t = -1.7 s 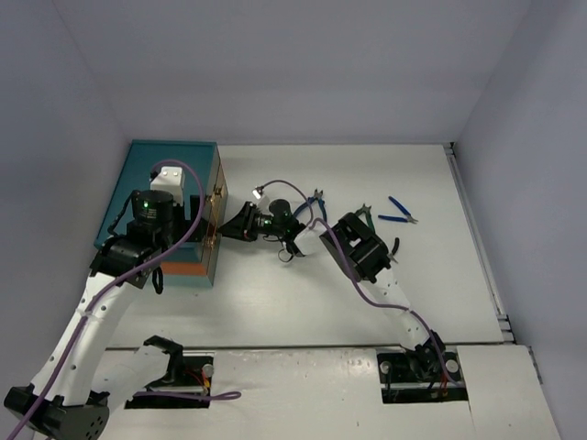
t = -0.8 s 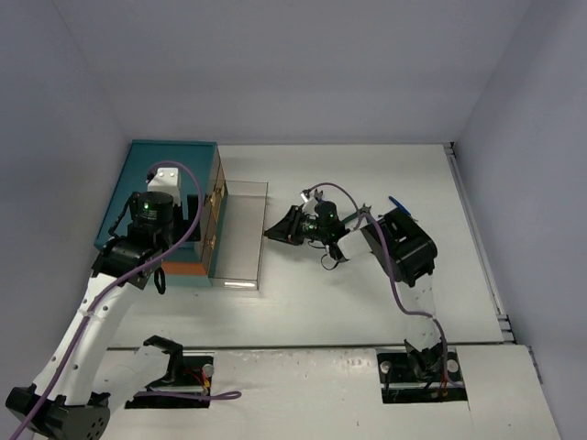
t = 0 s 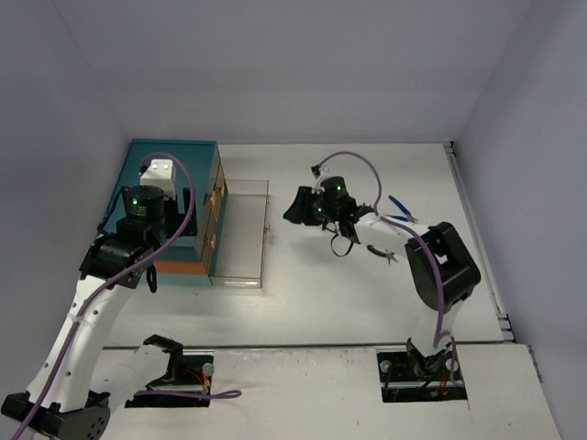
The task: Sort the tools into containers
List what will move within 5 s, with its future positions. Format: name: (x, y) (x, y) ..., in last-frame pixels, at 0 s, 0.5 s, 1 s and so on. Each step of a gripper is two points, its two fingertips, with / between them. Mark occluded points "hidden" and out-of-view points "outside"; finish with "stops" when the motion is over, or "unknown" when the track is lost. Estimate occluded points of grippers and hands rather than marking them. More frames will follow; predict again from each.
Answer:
dark blue pliers: hidden hidden (313, 203) (291, 178) (266, 209) (242, 241) (234, 255) stops
green pliers: (360, 221) (360, 221) (360, 221) (360, 221) (360, 221) (360, 221) (360, 221) (360, 221) (360, 222) (358, 220) (312, 217)
robot's left gripper: (156, 214)/(189, 214) (133, 219)/(169, 219) (131, 225)/(167, 224) stops
robot's right gripper: (287, 217)/(294, 217) (321, 209)/(330, 208) (327, 219)/(328, 219) (313, 195)/(314, 195) (265, 229)/(266, 228) (246, 246)/(247, 246) (249, 253)/(258, 250) (350, 205)/(361, 206) (371, 228)/(379, 230) (371, 230)/(373, 230) (307, 193)/(309, 192)

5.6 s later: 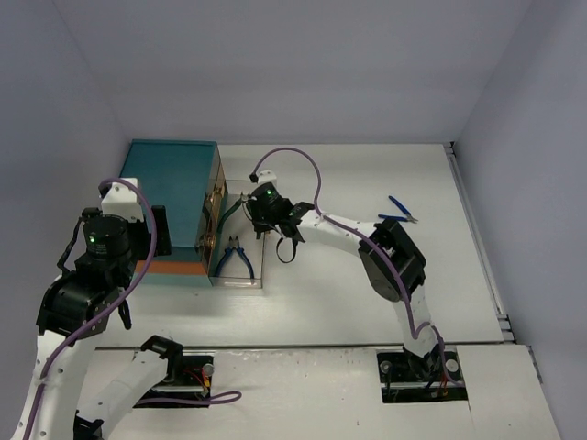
green pliers: (239, 214) (241, 222) stops
small bright blue cutters: (399, 213) hidden (399, 213) (398, 212) (390, 209) (341, 207) (258, 206) (242, 240) stops
robot's right gripper: (257, 221)/(259, 220) (294, 191)/(306, 190) (395, 202)/(406, 208) (389, 215)/(397, 221) (393, 219)/(393, 219) (354, 213)/(355, 213) (264, 211)/(265, 211) (249, 227)/(260, 224) (354, 217)/(367, 219) (365, 243)/(377, 243) (367, 249)/(368, 249)

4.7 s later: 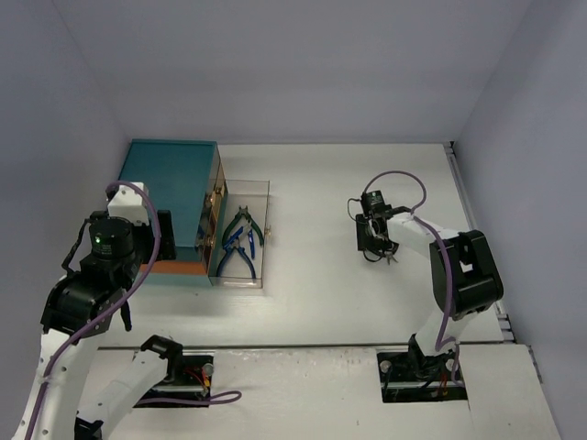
clear drawer with brass knob: (236, 235) (236, 235) (236, 235) (236, 235) (236, 235) (236, 235) (236, 235) (236, 235) (236, 235) (222, 234) (195, 233)
dark blue pliers: (235, 257) (235, 257) (235, 257) (235, 257) (235, 257) (235, 257) (235, 257) (235, 257) (235, 257) (221, 257) hidden
green pliers: (242, 225) (242, 225) (242, 225) (242, 225) (242, 225) (242, 225) (242, 225) (242, 225) (242, 225) (228, 225) hidden
small bright blue cutters: (242, 241) (242, 241) (242, 241) (242, 241) (242, 241) (242, 241) (242, 241) (242, 241) (242, 241) (227, 240) hidden
black needle-nose pliers: (386, 251) (382, 255) (379, 258) (375, 261) (374, 260) (333, 230) (268, 230) (241, 252) (241, 252) (227, 251) hidden
robot's left gripper: (135, 231)/(171, 231) (134, 232)/(170, 231) (131, 233)/(167, 232) (132, 233)/(168, 232) (134, 233)/(170, 232) (136, 232)/(172, 231) (137, 230)/(172, 229) (136, 229)/(171, 228) (153, 220)/(186, 220) (162, 219)/(194, 218) (165, 222)/(196, 219)
robot's right gripper: (366, 250)/(376, 250) (362, 249)/(362, 249) (329, 227)/(335, 226) (382, 245)/(391, 247) (386, 252)/(390, 253) (375, 239)/(376, 240) (250, 191)/(251, 190) (245, 223)/(253, 220) (296, 212)/(303, 212) (266, 228)/(271, 227) (221, 233)/(228, 232)

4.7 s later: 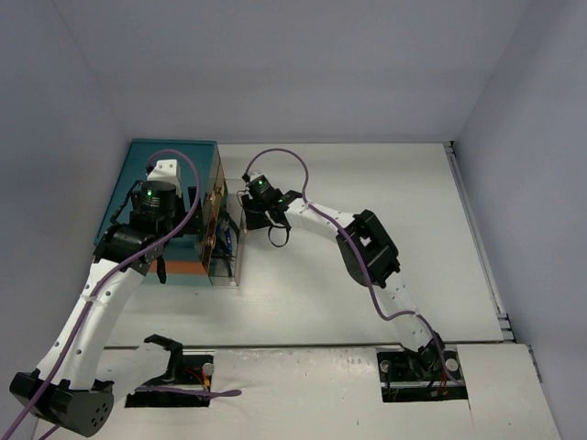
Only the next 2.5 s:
clear drawer with brass knob: (216, 234) (185, 233) stops
robot's left gripper: (164, 220)/(196, 217) (165, 223)/(196, 220) (132, 202)/(169, 199) (66, 236)/(109, 226) (51, 281)/(95, 268) (60, 278)/(103, 265)
robot's right gripper: (248, 227)/(253, 226) (220, 233)/(228, 232) (288, 178)/(308, 174) (442, 188)/(486, 197) (457, 223)/(502, 230) (432, 214)/(477, 218)

